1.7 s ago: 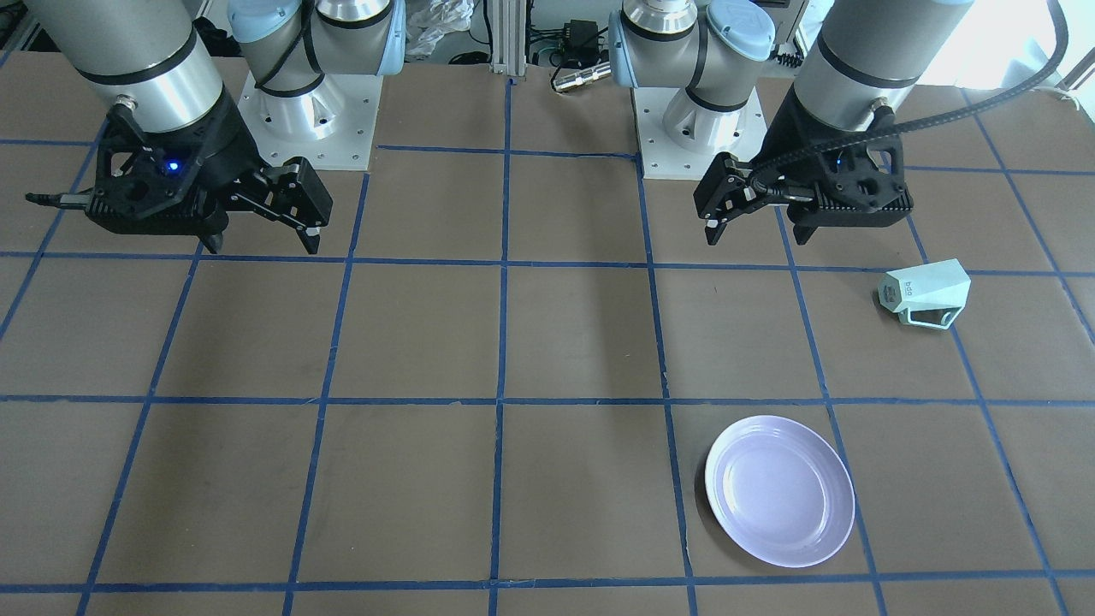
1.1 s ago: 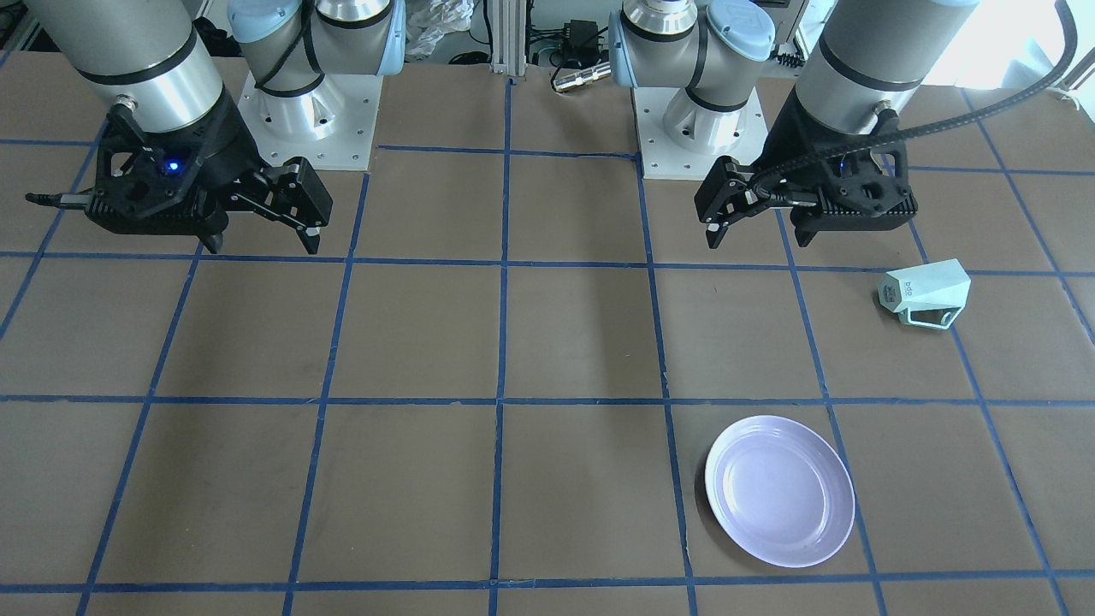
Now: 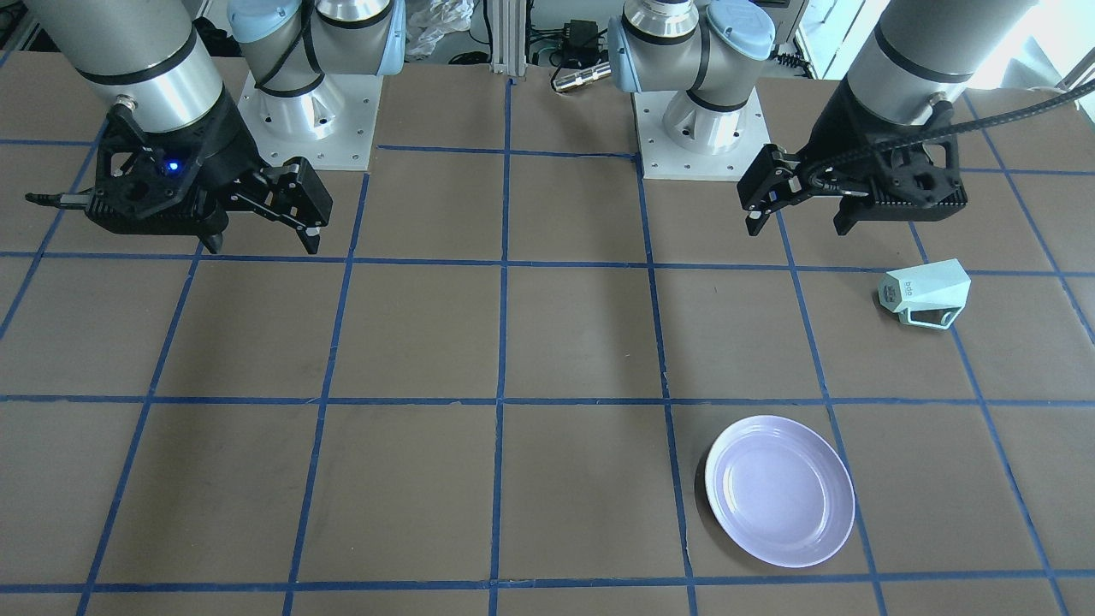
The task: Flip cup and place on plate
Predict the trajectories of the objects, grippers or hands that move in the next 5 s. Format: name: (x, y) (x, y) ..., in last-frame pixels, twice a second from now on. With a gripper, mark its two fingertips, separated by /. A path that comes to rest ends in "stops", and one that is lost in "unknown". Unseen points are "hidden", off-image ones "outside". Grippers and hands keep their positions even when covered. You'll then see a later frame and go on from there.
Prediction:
mint green faceted cup: (926, 291) (926, 291) (926, 291) (926, 291) (926, 291) (926, 291) (925, 291) (923, 290) (928, 290) (942, 291) (956, 292)
robot's left gripper: (832, 231)/(752, 231) (914, 231)/(838, 229) (980, 236)/(913, 231) (1016, 250)/(961, 240) (1023, 256)/(982, 245) (1003, 275)/(977, 262) (976, 289)/(963, 275) (943, 288)/(942, 271) (932, 271)/(932, 268) (953, 257)/(953, 256) (981, 259)/(981, 258)

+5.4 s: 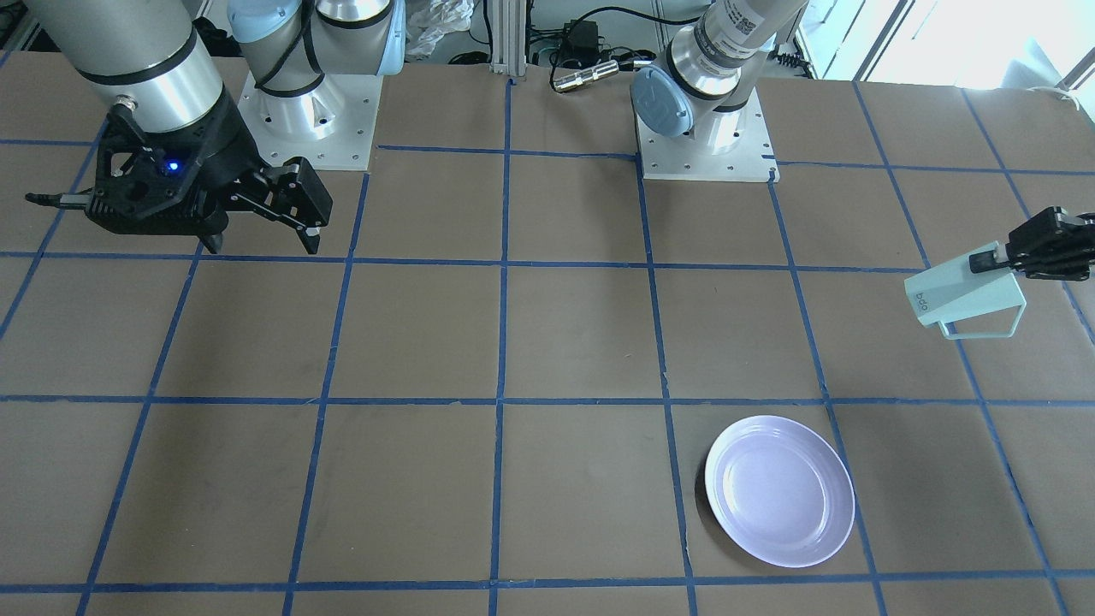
mint green faceted cup: (967, 293) (919, 344) (872, 396) (825, 448) (805, 466) (797, 468) stops
robot's left gripper: (971, 268)/(970, 267) (912, 313)/(910, 312) (850, 371)/(848, 370) (808, 414)/(805, 413) (777, 432)/(775, 431) (770, 443)/(768, 442) (800, 450)/(752, 424) (833, 390)/(760, 355) (841, 304)/(759, 281) (818, 236)/(737, 225) (770, 230)/(690, 225)

